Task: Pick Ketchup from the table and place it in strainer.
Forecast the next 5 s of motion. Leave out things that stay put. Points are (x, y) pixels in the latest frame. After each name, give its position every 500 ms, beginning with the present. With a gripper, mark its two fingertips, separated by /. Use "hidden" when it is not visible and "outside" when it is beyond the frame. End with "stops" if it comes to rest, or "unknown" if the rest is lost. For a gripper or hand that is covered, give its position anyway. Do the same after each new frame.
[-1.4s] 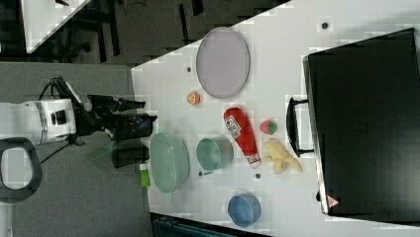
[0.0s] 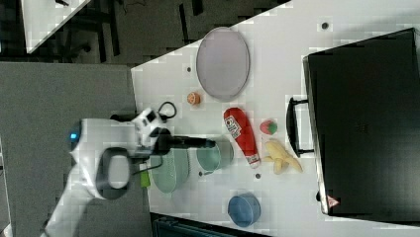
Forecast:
red ketchup bottle: (241, 134) (241, 134) (241, 134) (241, 134) (239, 132) (201, 135) (168, 141) (149, 155) (149, 161) (160, 161) (168, 162)
black robot gripper: (205, 142)/(215, 143) (219, 139)/(229, 141) (232, 137)/(243, 138) (245, 134)/(257, 135) (244, 133)/(253, 133) (208, 136)/(217, 136) (176, 142)/(184, 142) (156, 156)/(163, 157) (153, 162)/(160, 164) (160, 163)/(166, 165) (162, 163)/(169, 166)

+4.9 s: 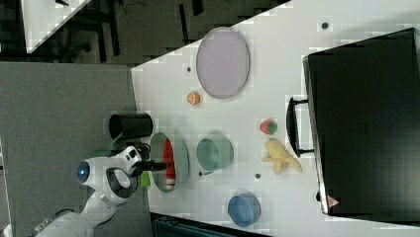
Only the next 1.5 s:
black robot gripper: (165, 164)/(171, 166) (152, 160)/(161, 164) (131, 144)/(140, 157) (114, 130)/(121, 151)

